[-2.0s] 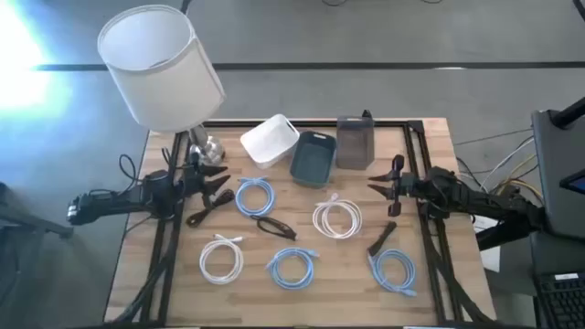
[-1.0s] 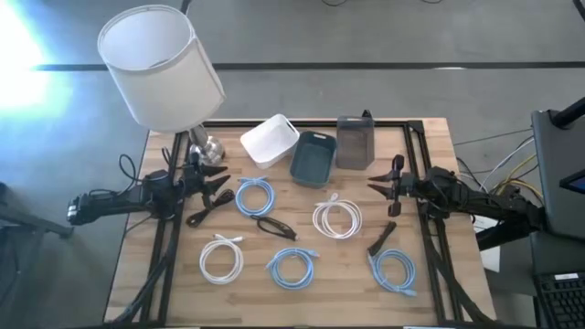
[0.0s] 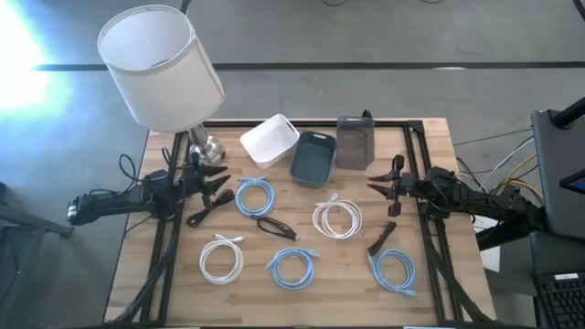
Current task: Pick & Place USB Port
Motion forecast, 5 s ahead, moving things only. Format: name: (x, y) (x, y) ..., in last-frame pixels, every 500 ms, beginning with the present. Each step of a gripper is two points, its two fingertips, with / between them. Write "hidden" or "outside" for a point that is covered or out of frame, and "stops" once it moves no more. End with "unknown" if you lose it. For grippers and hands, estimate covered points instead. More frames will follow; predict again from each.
robot's right gripper: (368, 185)/(368, 180) (368, 184)/(368, 180) (368, 184)/(368, 180) (368, 184)/(368, 180) (368, 184)/(368, 180) (368, 185)/(368, 180) (368, 184)/(368, 180) (368, 184)/(368, 179) (371, 175)/(372, 172) (374, 168)/(375, 161) (376, 164)/(378, 158)

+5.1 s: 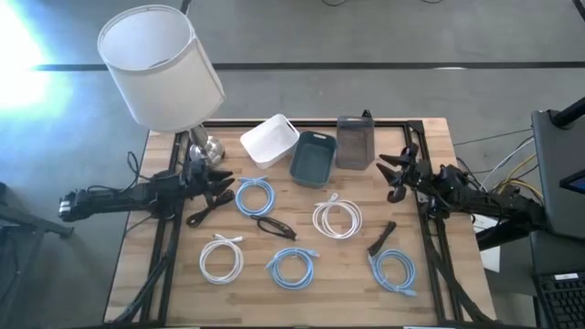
coiled blue cable: (255, 196) (255, 196) (253, 193) (252, 191) (259, 188) (276, 178) (275, 149) (270, 137) (273, 140) stops
robot's left gripper: (232, 174)/(235, 180) (242, 175)/(246, 180) (246, 178)/(250, 184) (246, 178)/(249, 181) (250, 178)/(250, 178) (268, 166)/(269, 167) (261, 134)/(262, 134) (259, 131)/(260, 132) (259, 134)/(260, 135) (260, 134)/(264, 137) (282, 160)/(285, 164)

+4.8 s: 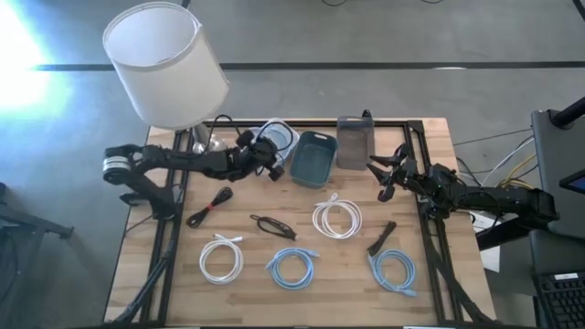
white plastic bin: (271, 146) (271, 146) (271, 146) (271, 146) (271, 146) (271, 145) (269, 145) (264, 141) stops
robot's left gripper: (273, 145)/(277, 150) (280, 158)/(282, 163) (271, 156)/(273, 161) (272, 157)/(274, 162) (272, 155)/(274, 161) (272, 157)/(273, 162) (268, 153)/(269, 159) (266, 151)/(268, 156) (262, 144)/(264, 149) stops

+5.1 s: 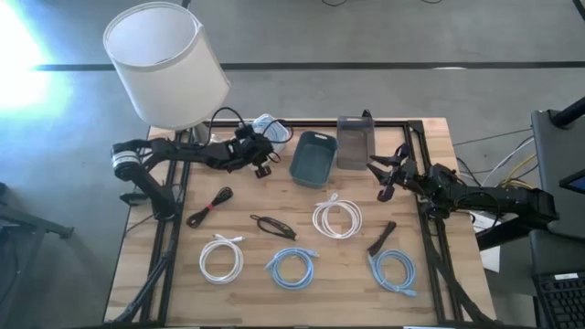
looped black cable: (275, 228) (275, 228) (275, 228) (275, 228) (275, 228) (275, 228) (275, 228) (275, 228) (278, 225) (288, 218) (295, 202)
robot's left gripper: (263, 144)/(265, 149) (259, 141)/(263, 149) (264, 137)/(269, 148) (287, 165)/(288, 177) (282, 196)/(281, 207) (278, 213)/(276, 225) (276, 218)/(274, 229) (277, 214)/(276, 226) (279, 215)/(279, 222) (286, 211)/(286, 212) (291, 195)/(291, 196)
robot's right gripper: (367, 163)/(369, 157) (367, 163)/(369, 157) (367, 163)/(369, 157) (367, 163)/(369, 157) (366, 160)/(368, 154) (329, 172)/(330, 166) (307, 199)/(306, 195) (310, 205)/(310, 201) (311, 206)/(311, 202) (317, 211)/(317, 208) (332, 212)/(333, 209)

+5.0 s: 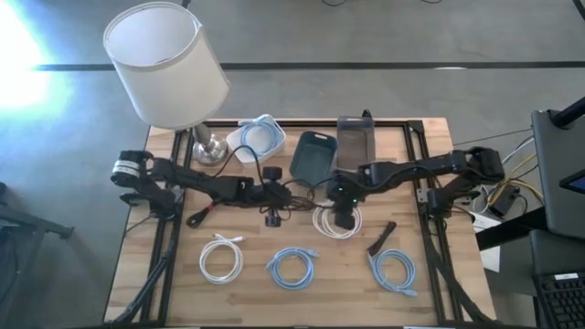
looped black cable: (295, 202) (303, 175) (307, 164) (310, 157) (312, 158) (314, 162) stops
black cable with red tie: (210, 207) (210, 207) (210, 207) (210, 207) (210, 207) (210, 207) (210, 207) (210, 207) (210, 207) (210, 207) (238, 194)
robot's left gripper: (291, 195)/(291, 196) (303, 172)/(303, 173) (308, 148)/(308, 148) (307, 145)/(307, 146) (304, 148)/(308, 153) (299, 158)/(302, 164) (261, 170)/(264, 175) (236, 196)/(238, 201) (217, 199)/(219, 204) (216, 199)/(219, 203) (234, 197)/(234, 198)
robot's right gripper: (332, 212)/(333, 209) (338, 206)/(339, 203) (335, 204)/(336, 201) (335, 204)/(336, 201) (335, 204)/(336, 201) (333, 200)/(334, 197) (322, 191)/(323, 184) (320, 187)/(320, 176) stops

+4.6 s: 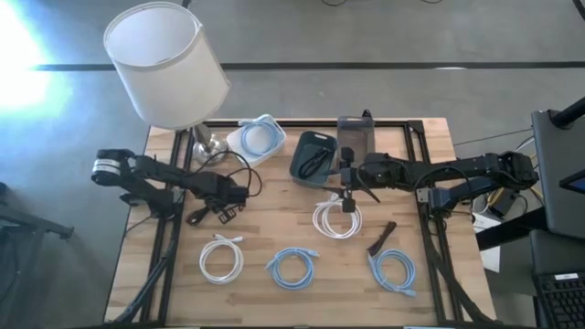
black cable with red tie: (210, 207) (245, 191) (281, 176) (310, 162) (315, 158) stops
robot's left gripper: (218, 199)/(220, 203) (246, 194)/(247, 195) (292, 172)/(292, 173) (312, 154)/(313, 155) (313, 150)/(315, 151) (309, 150)/(313, 155) (307, 152)/(311, 157) stops
robot's right gripper: (320, 187)/(320, 176) (320, 187)/(320, 176) (320, 186)/(320, 176) (320, 187)/(320, 176) (324, 191)/(325, 181) (326, 193)/(327, 184) (340, 214)/(343, 206) (348, 241)/(348, 231) (377, 248)/(376, 238) (383, 247)/(379, 237) (375, 242)/(374, 237)

